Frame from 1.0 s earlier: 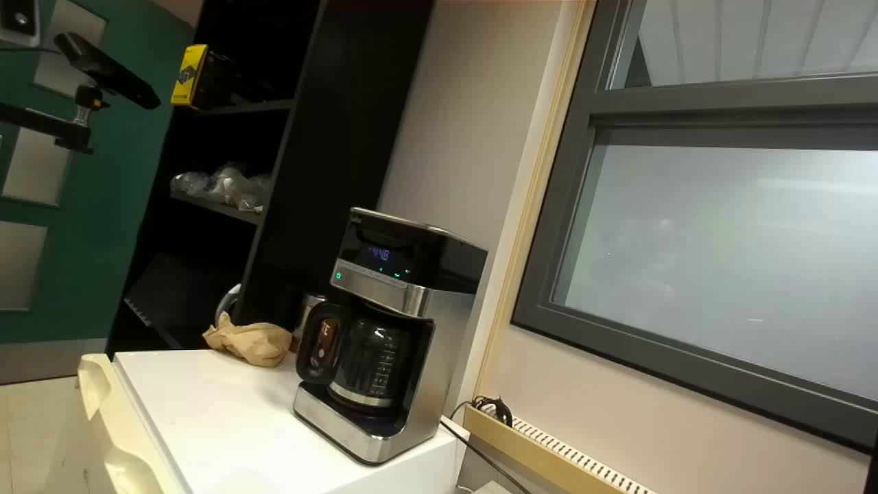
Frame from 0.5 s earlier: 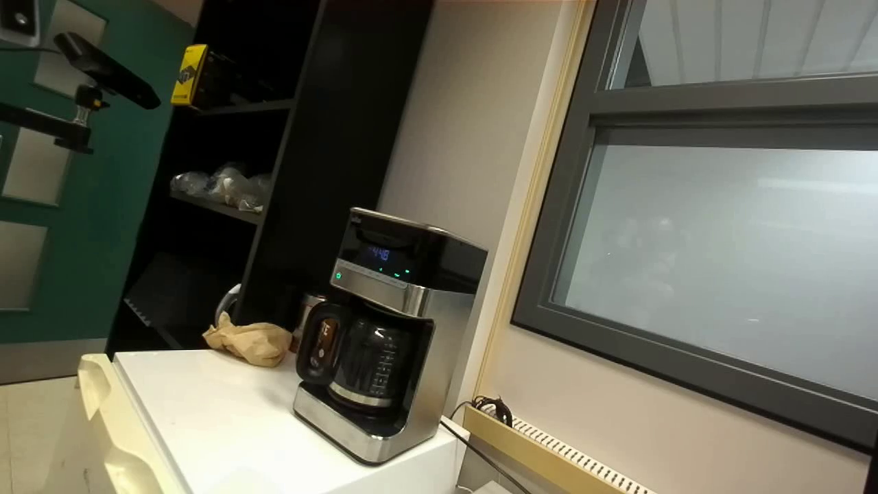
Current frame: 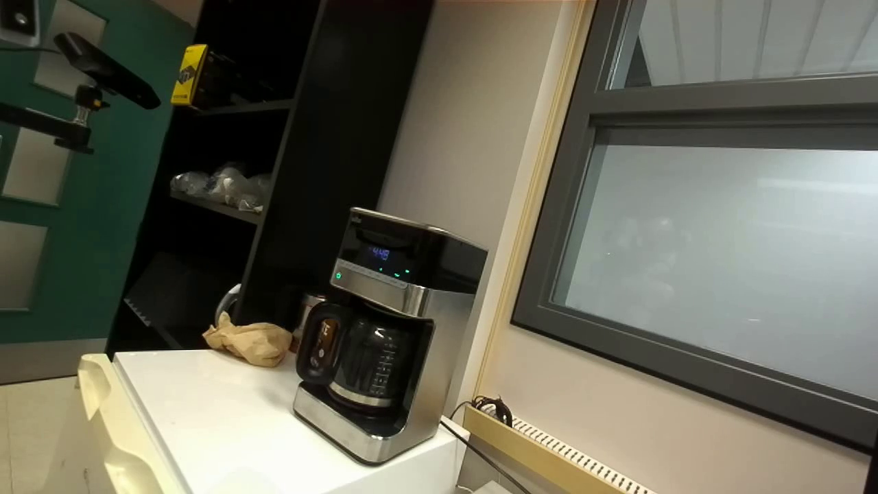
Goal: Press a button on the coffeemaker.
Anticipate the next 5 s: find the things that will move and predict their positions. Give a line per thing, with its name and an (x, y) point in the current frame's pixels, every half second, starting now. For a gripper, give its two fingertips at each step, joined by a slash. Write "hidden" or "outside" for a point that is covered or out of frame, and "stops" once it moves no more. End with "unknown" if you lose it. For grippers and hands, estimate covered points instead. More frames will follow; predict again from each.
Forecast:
black two-finger gripper: (0, 44)/(19, 43) (1, 46)/(22, 46) (27, 78)/(81, 81) (162, 145)/(212, 150) (248, 197)/(271, 200) (311, 227)/(323, 228) (347, 247)/(355, 247) (363, 262)/(370, 263) (379, 278)/(385, 279) (385, 286)/(391, 288) (384, 289)/(390, 290)

